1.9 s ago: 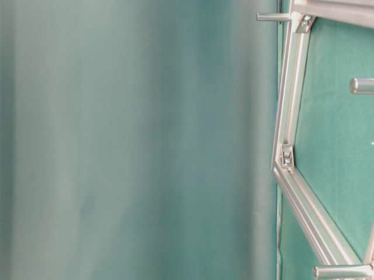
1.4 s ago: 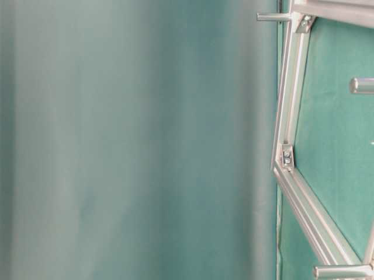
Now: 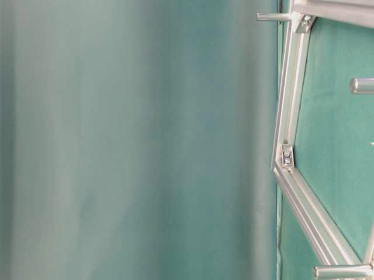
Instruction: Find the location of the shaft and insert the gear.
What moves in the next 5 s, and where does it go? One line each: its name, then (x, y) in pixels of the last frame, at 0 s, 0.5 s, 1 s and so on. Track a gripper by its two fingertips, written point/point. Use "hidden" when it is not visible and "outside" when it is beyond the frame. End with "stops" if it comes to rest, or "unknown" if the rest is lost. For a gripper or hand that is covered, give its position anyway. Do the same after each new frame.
large blue plastic gear: hidden hidden hidden hidden hidden hidden hidden hidden (304, 0) (321, 38) (335, 50)
robot's right gripper: outside outside outside outside outside outside outside outside outside (303, 41)/(273, 47) (320, 71)/(287, 66)

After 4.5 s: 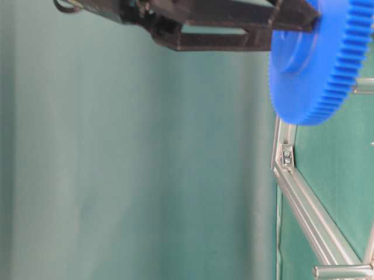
large blue plastic gear: (321, 40) (336, 51) (344, 63) (351, 80) (347, 106) (333, 113) (332, 83) (344, 58) (350, 75) (340, 95) (338, 89)
robot's right gripper: (303, 43)/(273, 48) (322, 71)/(289, 66) (338, 78)/(303, 72) (360, 92)/(318, 87) (350, 119)/(309, 111) (320, 141)/(286, 127) (324, 97)/(292, 87) (339, 64)/(307, 60) (347, 89)/(311, 84) (329, 117)/(296, 107) (331, 99)/(298, 90)

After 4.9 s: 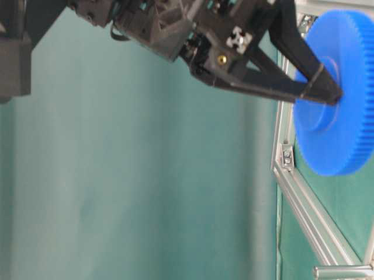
large blue plastic gear: (338, 92) (337, 78) (347, 80) (352, 83) (352, 85) (352, 85) (353, 86) (353, 87) (352, 87) (351, 86) (352, 95)
robot's right gripper: (330, 109)/(297, 98) (330, 88)/(298, 81) (341, 90)/(307, 85) (349, 103)/(312, 96) (348, 104)/(311, 96) (349, 104)/(312, 96) (360, 105)/(321, 97) (358, 102)/(319, 95) (351, 95)/(314, 90) (341, 102)/(307, 94) (339, 121)/(305, 109)

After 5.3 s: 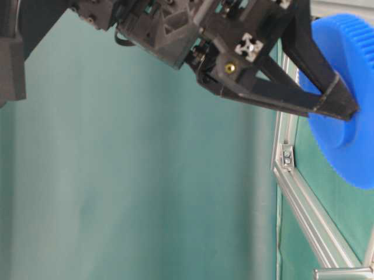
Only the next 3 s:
large blue plastic gear: (352, 101) (362, 75) (373, 75) (373, 78) stops
robot's right gripper: (346, 119)/(311, 108) (358, 85)/(323, 77) (369, 88)/(332, 80) outside/(355, 78) outside/(365, 74) outside/(365, 74) outside/(363, 73)

